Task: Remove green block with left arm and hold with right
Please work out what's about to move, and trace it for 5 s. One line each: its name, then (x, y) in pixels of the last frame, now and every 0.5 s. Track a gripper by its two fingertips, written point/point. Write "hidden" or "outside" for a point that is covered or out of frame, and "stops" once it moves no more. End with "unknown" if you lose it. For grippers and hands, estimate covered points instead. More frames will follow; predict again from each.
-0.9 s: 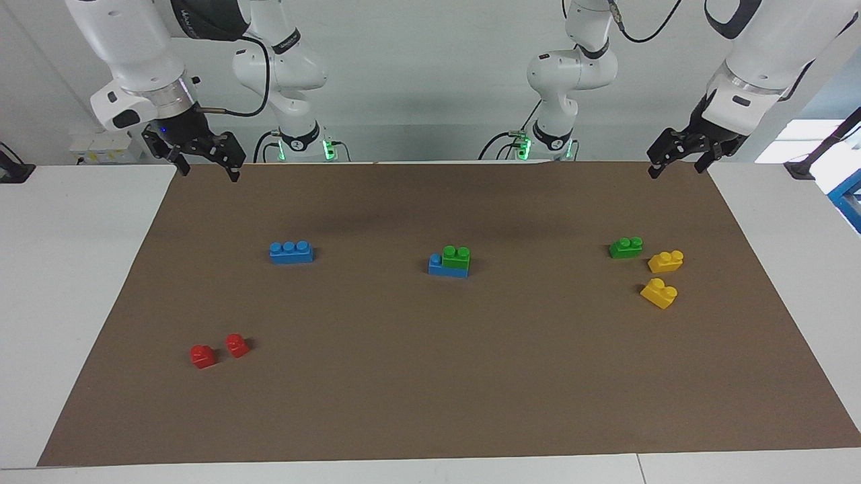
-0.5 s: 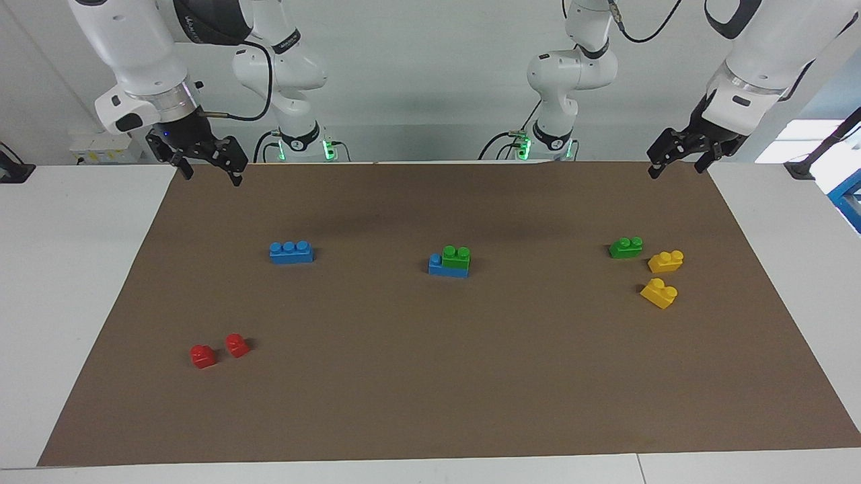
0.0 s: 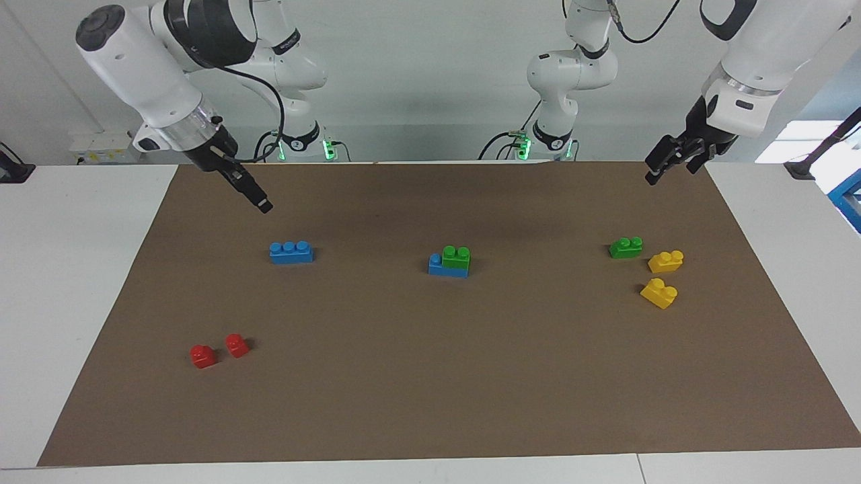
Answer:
green block: (456, 257) (456, 257) (456, 257) (456, 257) (456, 257) (456, 257) (457, 255) (457, 254) (463, 250) (489, 237) (536, 237)
robot's left gripper: (653, 181)/(691, 170) (578, 208)/(590, 182) (527, 209)/(526, 180) (488, 233)/(482, 204) (481, 259)/(473, 229) (470, 266)/(462, 236) (465, 272)/(458, 243) (465, 272)/(458, 242) (462, 262)/(459, 251) (476, 249)/(473, 238) (540, 247)/(540, 235)
robot's right gripper: (247, 188)/(268, 209) (340, 223)/(345, 256) (389, 238)/(392, 270) (415, 247)/(414, 278) (431, 250)/(429, 281) (438, 254)/(435, 283) (442, 262)/(442, 276) stops

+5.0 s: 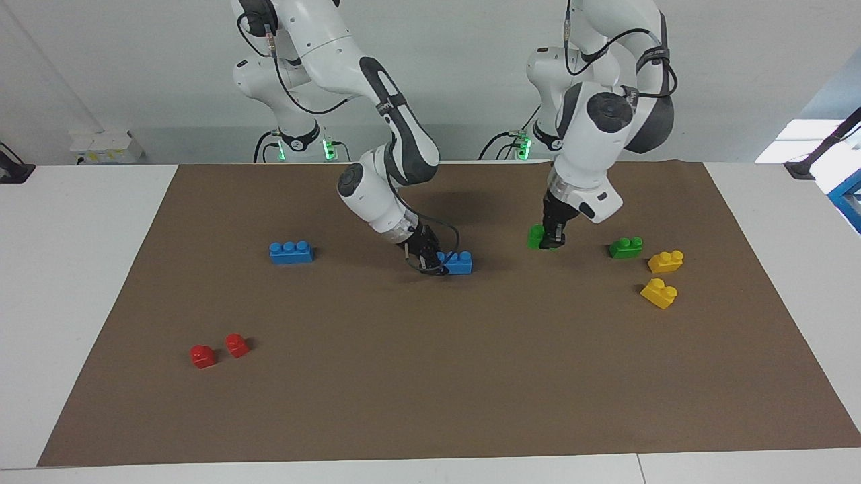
green block: (541, 238) (602, 253) (607, 262) (605, 272) stops
long blue block: (452, 263) (432, 269) (338, 285) (299, 289) (288, 289) stops
robot's left gripper: (545, 248)/(545, 236) (608, 263)/(611, 252) (607, 272)/(611, 263) (604, 280)/(609, 271) (601, 282)/(608, 274) (598, 285)/(615, 267) (616, 273)/(637, 252) (643, 231)/(676, 218) (652, 187)/(691, 179) (656, 172)/(697, 165) (654, 173)/(697, 168)
robot's right gripper: (445, 262)/(446, 273) (429, 268)/(431, 278) (334, 286)/(335, 298) (293, 291)/(293, 303) (283, 290)/(283, 301) (284, 289)/(284, 300) (281, 267)/(285, 294) (258, 230)/(271, 256) (220, 189)/(256, 198) (200, 162)/(245, 163) (189, 162)/(235, 166)

